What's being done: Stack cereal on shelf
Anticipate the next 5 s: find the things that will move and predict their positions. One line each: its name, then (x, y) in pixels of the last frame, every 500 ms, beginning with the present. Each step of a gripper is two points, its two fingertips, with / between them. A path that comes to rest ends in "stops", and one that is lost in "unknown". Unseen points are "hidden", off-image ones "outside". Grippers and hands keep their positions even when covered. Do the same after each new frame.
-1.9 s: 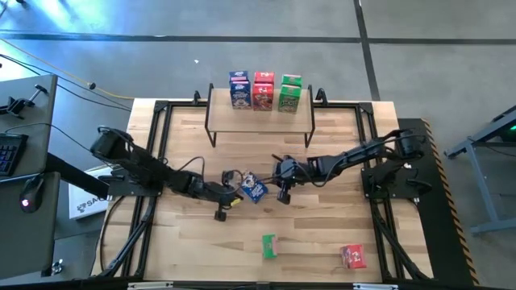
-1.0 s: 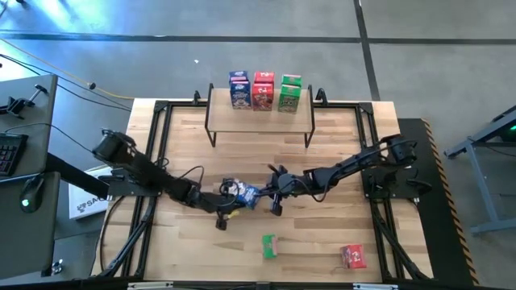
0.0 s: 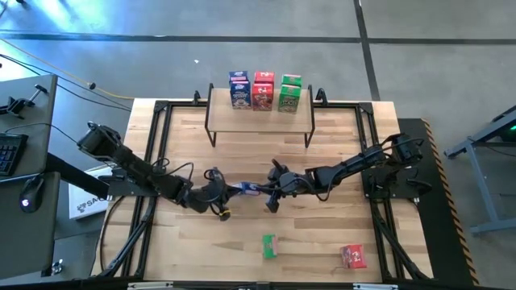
blue cereal box: (246, 189) (245, 189) (245, 189) (245, 189) (245, 189) (245, 189) (243, 176) (240, 143) (239, 109) stops
robot's left gripper: (242, 190)/(242, 190) (235, 190)/(235, 190) (232, 191)/(232, 192) (238, 194)/(237, 200) (245, 180)/(245, 196) (245, 183)/(244, 198) (242, 181)/(241, 189) (237, 134)/(236, 141) (233, 107)/(234, 114) (239, 99)/(239, 111) (240, 92)/(242, 104)
robot's right gripper: (258, 190)/(258, 190) (255, 187)/(255, 187) (256, 188)/(256, 188) (271, 188)/(271, 188) (276, 195)/(276, 195) (278, 199)/(278, 199) stops

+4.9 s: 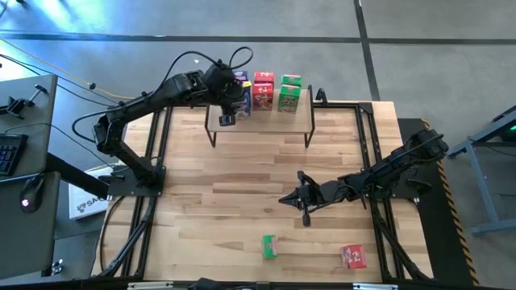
robot's left gripper: (239, 94)/(240, 106) (241, 90)/(243, 102) (233, 117)/(233, 118) (234, 124)/(234, 124) (237, 113)/(237, 113) (237, 129)/(237, 129) (231, 153)/(231, 153) (231, 153)/(231, 153) (231, 155)/(231, 155) stops
robot's right gripper: (279, 202)/(279, 202) (279, 202)/(279, 202) (278, 199)/(278, 199) (276, 191)/(276, 191) (276, 191)/(276, 191) (272, 194)/(272, 192) (268, 217)/(271, 207) (261, 246)/(275, 235) (262, 249)/(279, 242) (264, 252)/(279, 245) (265, 250)/(272, 245)

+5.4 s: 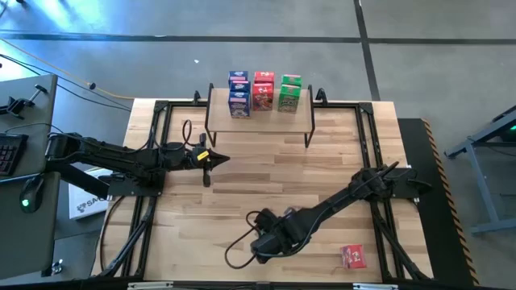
robot's left gripper: (230, 159)/(230, 159) (230, 156)/(230, 156) (229, 146)/(229, 146) (228, 132)/(228, 132) stops
robot's right gripper: (266, 238)/(273, 232) (281, 199)/(284, 190) (285, 140)/(286, 131) (291, 117)/(292, 109) (288, 118)/(290, 107) (287, 114)/(289, 101) (287, 112)/(289, 100) (286, 103)/(289, 89) (297, 96)/(298, 91) (288, 117)/(288, 117) (293, 135)/(293, 135)

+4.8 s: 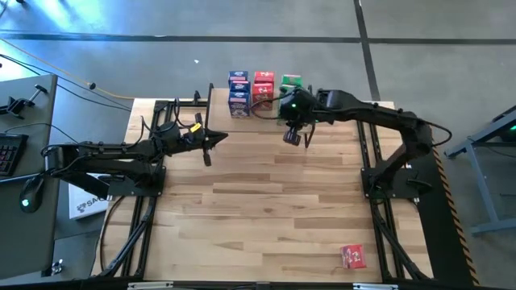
red cereal box: (353, 257) (353, 257) (353, 257) (353, 257) (352, 257) (351, 256) hidden (262, 136) (260, 137) (258, 149) (255, 160)
robot's right gripper: (285, 120)/(285, 120) (308, 180)/(308, 180) (338, 240)/(348, 238) (348, 255)/(367, 253) (346, 259)/(360, 258) (344, 242)/(351, 239) (295, 171)/(298, 164) (271, 135)/(270, 128) (268, 137)/(267, 130) (262, 163)/(262, 156) (258, 162)/(258, 150)

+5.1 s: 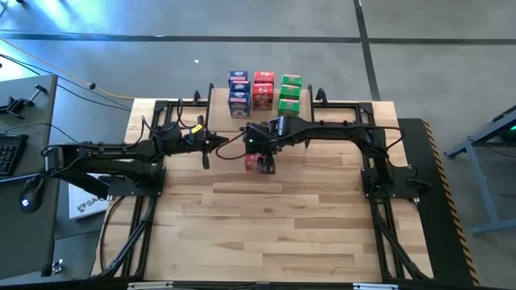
red cereal box: (255, 162) (255, 162) (255, 162) (255, 162) (255, 162) (254, 162) (254, 162) (257, 148) (261, 124) (261, 114) (261, 113)
robot's left gripper: (229, 140)/(229, 140) (234, 146)/(234, 146) (249, 155)/(248, 165) (256, 152)/(254, 166) (256, 151)/(255, 163) (256, 151)/(254, 165) (253, 153)/(252, 163) (254, 148)/(253, 153) (257, 118)/(257, 124) (257, 107)/(258, 113) (260, 100)/(261, 112)
robot's right gripper: (260, 161)/(260, 149) (267, 158)/(267, 157) (280, 159)/(280, 158) (281, 166)/(281, 166) stops

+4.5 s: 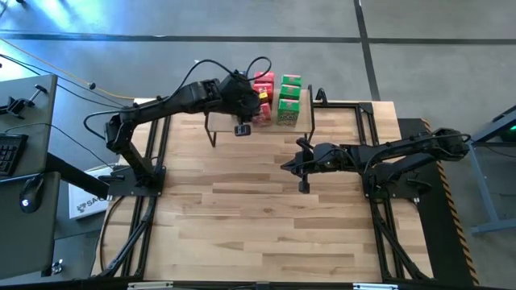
robot's left gripper: (257, 107)/(258, 113) (260, 100)/(261, 112) (255, 112)/(255, 120) (254, 114)/(254, 114) (256, 114)/(257, 114) (250, 111)/(250, 112) (261, 121)/(261, 121) (233, 144)/(233, 144) (210, 148)/(210, 148) (202, 148)/(202, 148) (202, 147)/(202, 147)
robot's right gripper: (281, 168)/(281, 168) (280, 168)/(280, 168) (280, 167)/(280, 167) (280, 167)/(280, 167) (280, 167)/(280, 167) (280, 167)/(280, 167) (281, 166)/(281, 166) (302, 159)/(302, 159) (321, 153)/(321, 153) (328, 147)/(328, 147) (328, 142)/(328, 142)

